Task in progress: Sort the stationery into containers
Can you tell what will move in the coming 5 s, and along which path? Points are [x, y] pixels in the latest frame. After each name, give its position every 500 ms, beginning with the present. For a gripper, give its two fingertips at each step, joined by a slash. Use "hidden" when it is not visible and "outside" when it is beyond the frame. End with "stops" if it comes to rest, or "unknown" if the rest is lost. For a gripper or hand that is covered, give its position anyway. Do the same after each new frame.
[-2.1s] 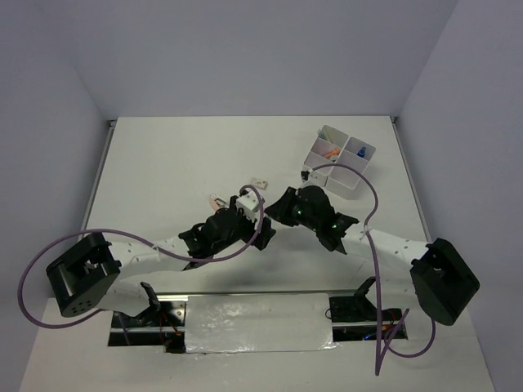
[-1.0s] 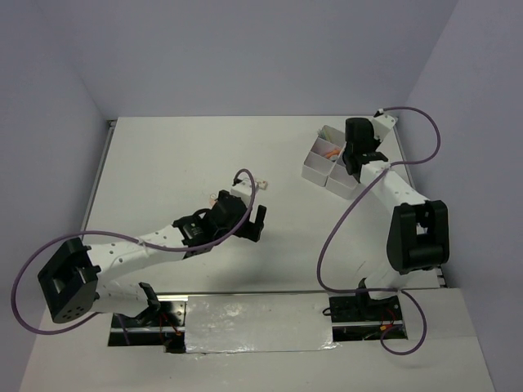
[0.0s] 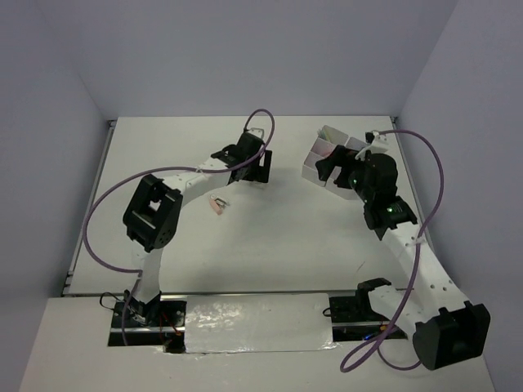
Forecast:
robot's left gripper: [241, 173]/[265, 177] [246, 179]/[268, 185] [252, 183]/[264, 187] [266, 179]/[279, 184] [294, 157]/[307, 164] [311, 162]/[322, 170] [315, 158]/[327, 166] [307, 159]/[327, 171] [282, 143]/[309, 149] [204, 193]/[228, 184] [206, 205]/[228, 196]
robot's right gripper: [318, 162]/[342, 167] [318, 173]/[341, 174] [321, 178]/[344, 177] [320, 181]/[343, 180] [320, 183]/[344, 182] [318, 184]/[341, 182] [316, 186]/[339, 184] [315, 186]/[338, 184] [315, 185]/[337, 184] [300, 190]/[321, 189] [292, 193]/[313, 191]

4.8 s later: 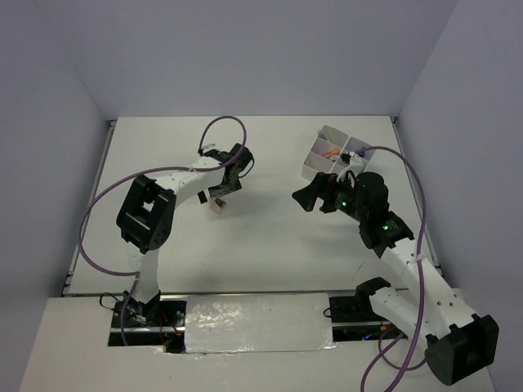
pink mini stapler: [218, 204] [218, 204] [222, 207] [236, 203] [250, 210] [271, 198] [296, 180] [318, 177] hidden hidden [342, 180]
robot's left gripper: [203, 200]/[226, 191] [209, 210]/[229, 200] [217, 211]/[225, 208] [231, 210]/[240, 212] [254, 211]/[260, 217] [251, 208]/[264, 221] [226, 198]/[250, 206] [201, 218]/[225, 223] [205, 222]/[229, 228] stops
robot's right gripper: [294, 194]/[314, 192] [291, 193]/[311, 191] [289, 190]/[310, 188] [279, 191]/[296, 191] [254, 203]/[270, 201] [251, 207]/[257, 205] [294, 169]/[301, 164] [320, 172]/[326, 166] [328, 169]/[334, 163] [330, 177]/[345, 163] [323, 165]/[347, 148]

